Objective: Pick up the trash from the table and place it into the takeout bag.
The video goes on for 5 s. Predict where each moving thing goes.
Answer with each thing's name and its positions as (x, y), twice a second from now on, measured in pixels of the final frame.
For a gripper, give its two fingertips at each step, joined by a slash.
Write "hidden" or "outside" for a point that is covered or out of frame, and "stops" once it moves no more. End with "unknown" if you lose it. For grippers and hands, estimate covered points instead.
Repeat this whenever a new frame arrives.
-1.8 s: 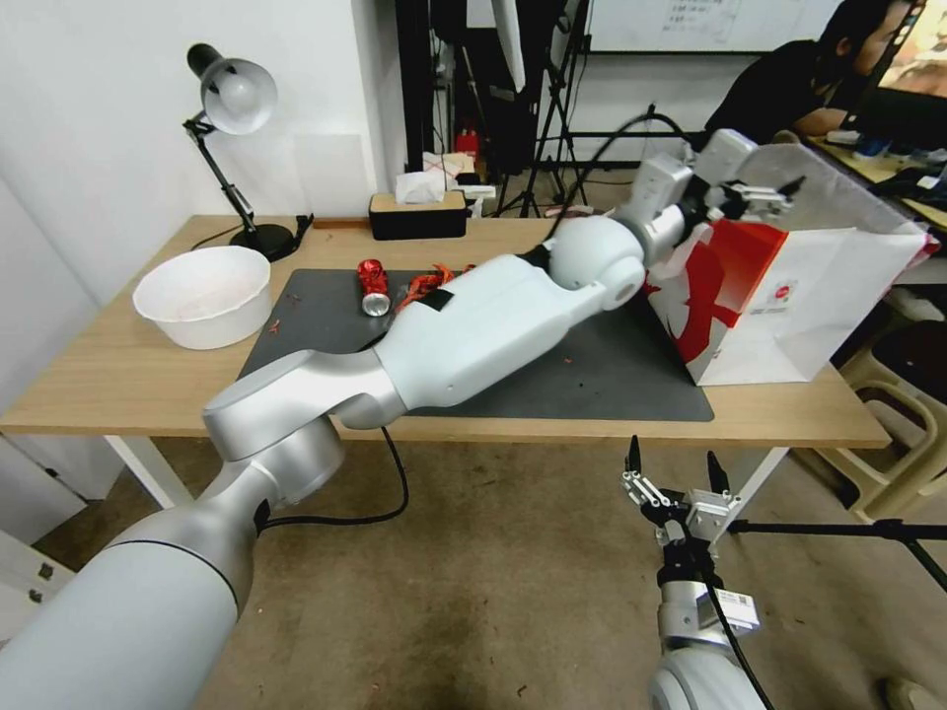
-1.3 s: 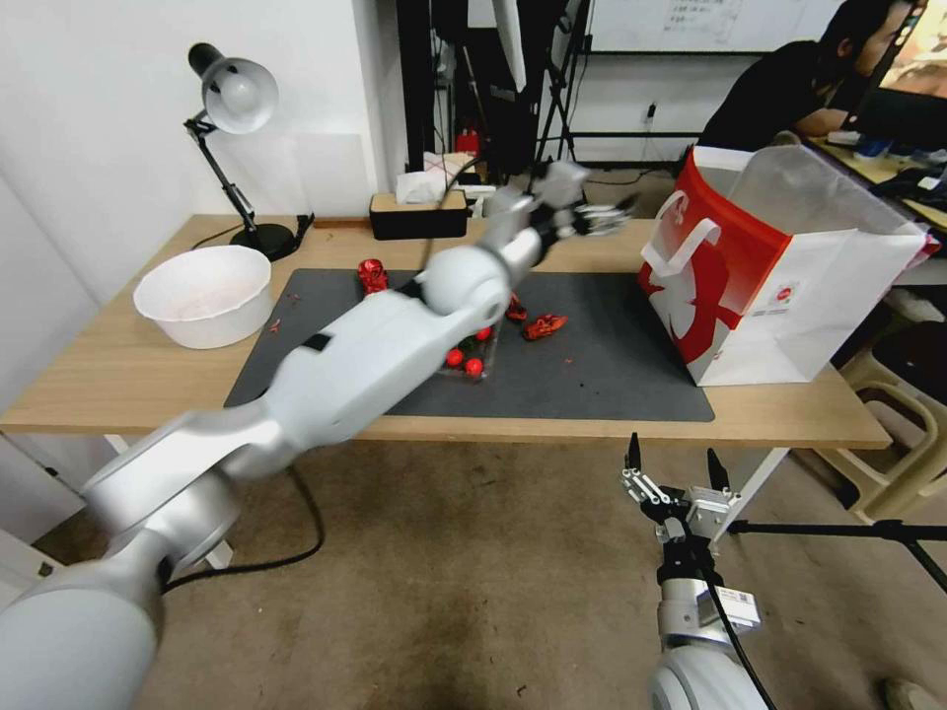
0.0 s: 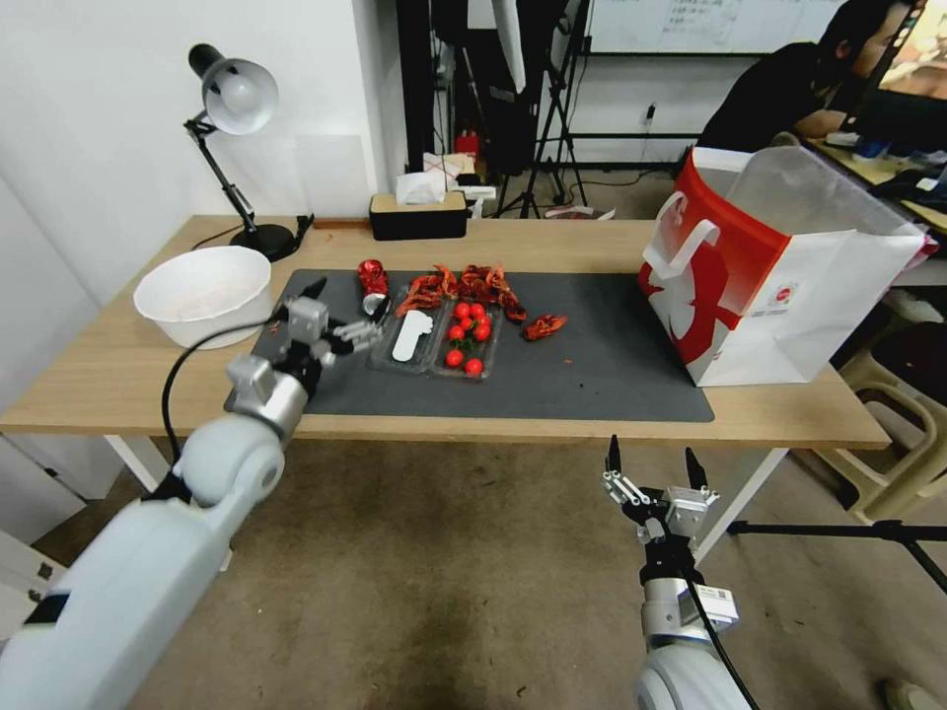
robot's left gripper: (338, 261)/(397, 280) (299, 321)/(362, 337) (226, 399)/(294, 406) (227, 423)/(295, 429) (250, 394)/(317, 402) (281, 354)/(346, 365) (318, 295)/(375, 302) (344, 298)/(396, 298) (345, 290)/(396, 291) (348, 292)/(386, 293) (356, 294)/(381, 296)

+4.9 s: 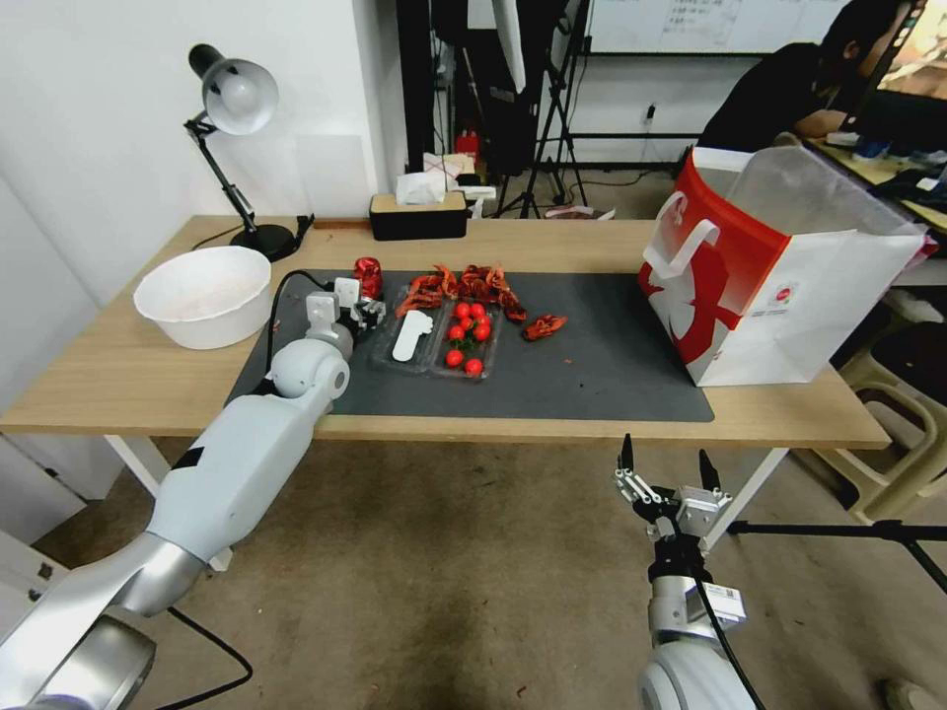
crushed red soda can: (367, 284) (372, 284) (432, 191) (590, 87) (778, 61) (820, 136) hidden hidden hidden hidden hidden
robot's left gripper: (355, 292)/(380, 293) (357, 296)/(382, 298) (414, 206)/(441, 212) (600, 88)/(634, 101) (744, 71)/(785, 87) (784, 152)/(821, 172) (780, 173)/(818, 195) (714, 136)/(785, 168) (565, 153)/(625, 176) (466, 201)/(520, 219) (400, 235)/(454, 251)

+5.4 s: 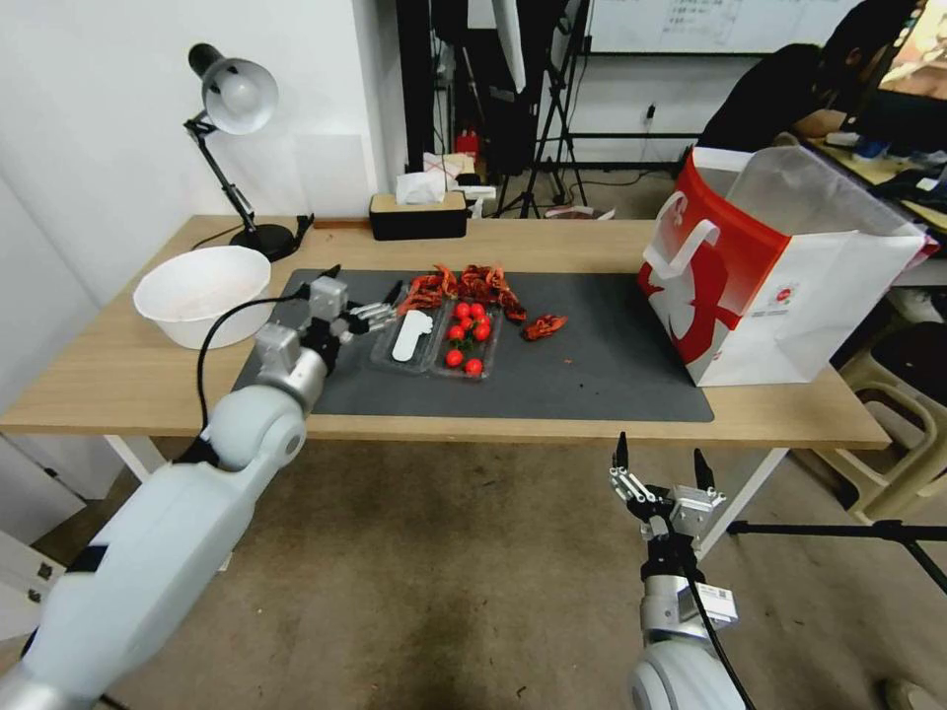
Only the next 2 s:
robot's left gripper: (342, 267)/(401, 282) (300, 317)/(364, 331) (250, 373)/(317, 380) (243, 414)/(310, 418) (242, 413)/(309, 417)

